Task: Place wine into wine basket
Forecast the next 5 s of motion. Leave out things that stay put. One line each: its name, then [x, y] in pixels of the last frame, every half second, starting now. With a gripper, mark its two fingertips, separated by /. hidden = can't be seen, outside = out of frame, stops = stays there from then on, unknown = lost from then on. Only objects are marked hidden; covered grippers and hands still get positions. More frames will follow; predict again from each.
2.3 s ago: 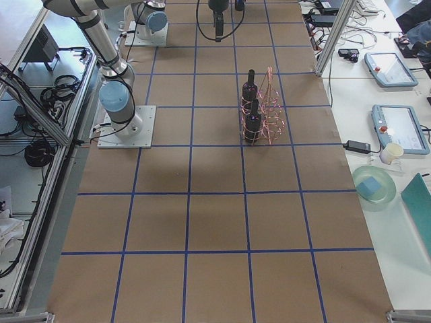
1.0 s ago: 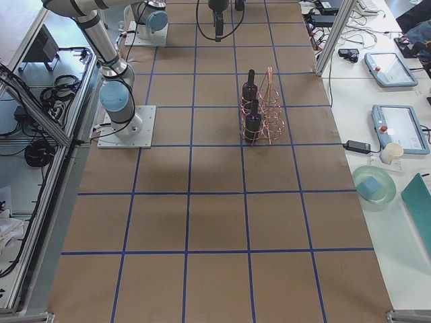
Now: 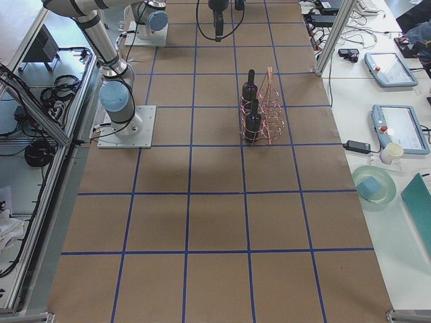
dark wine bottle: hidden hidden hidden hidden hidden [221, 25] [215, 30] [211, 35] [210, 36] stops
robot's left gripper: outside outside outside outside outside [221, 7]/[223, 10] [216, 20]/[219, 22] [208, 21]/[210, 24] stops

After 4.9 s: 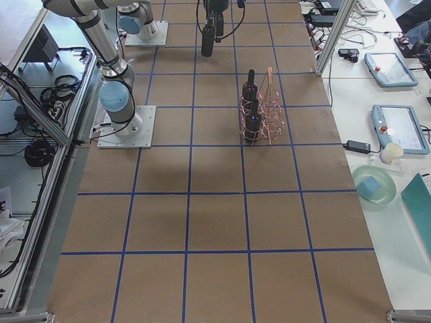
robot's left gripper: [208, 22]/[210, 25] [208, 22]/[210, 25] [207, 23]/[209, 26] [208, 24]/[210, 28] [206, 25]/[208, 28] [205, 25]/[208, 29] [207, 20]/[211, 26] outside outside outside outside

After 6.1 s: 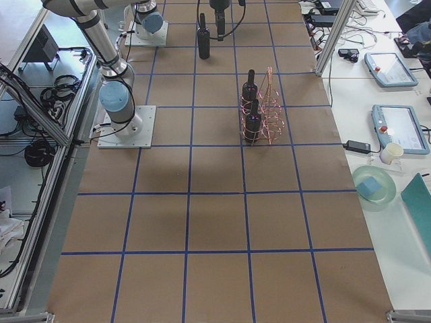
robot's right gripper: [219, 27]/[221, 41] [219, 28]/[221, 41] [220, 28]/[221, 41] [220, 28]/[221, 41] [220, 28]/[221, 41] [220, 28]/[221, 41] [220, 27]/[221, 41] [218, 21]/[217, 34] [204, 9]/[201, 20] [205, 7]/[201, 18] [204, 19]/[201, 28]

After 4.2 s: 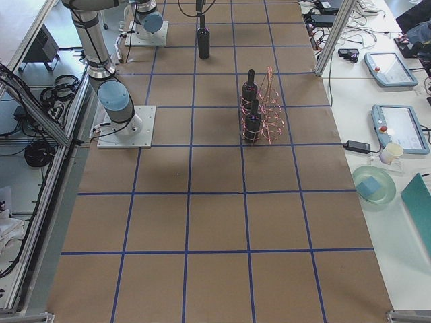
dark wine bottle: [203, 39] [203, 39] [203, 39] [203, 39] [204, 39] [205, 40] [210, 49] [215, 58] [226, 70] [246, 86] [250, 90]
robot's right gripper: [204, 6]/[200, 18] [204, 11]/[201, 21] [203, 22]/[201, 32] [204, 20]/[202, 30] [205, 21]/[203, 28] [205, 23]/[204, 26] [214, 19]/[213, 23] [219, 32]/[218, 37] [227, 54]/[227, 59] [248, 64]/[248, 69] [258, 69]/[258, 74]

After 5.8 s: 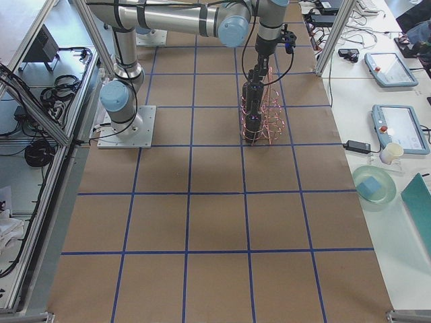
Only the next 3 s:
dark wine bottle: [255, 95] [253, 98] [252, 102] [252, 106] [251, 109] stops
robot's right gripper: [260, 73]/[260, 79] [258, 78]/[258, 84] [256, 87]/[257, 92] [254, 84]/[256, 94] [238, 46]/[240, 61] [223, 25]/[224, 38] [220, 26]/[222, 39]

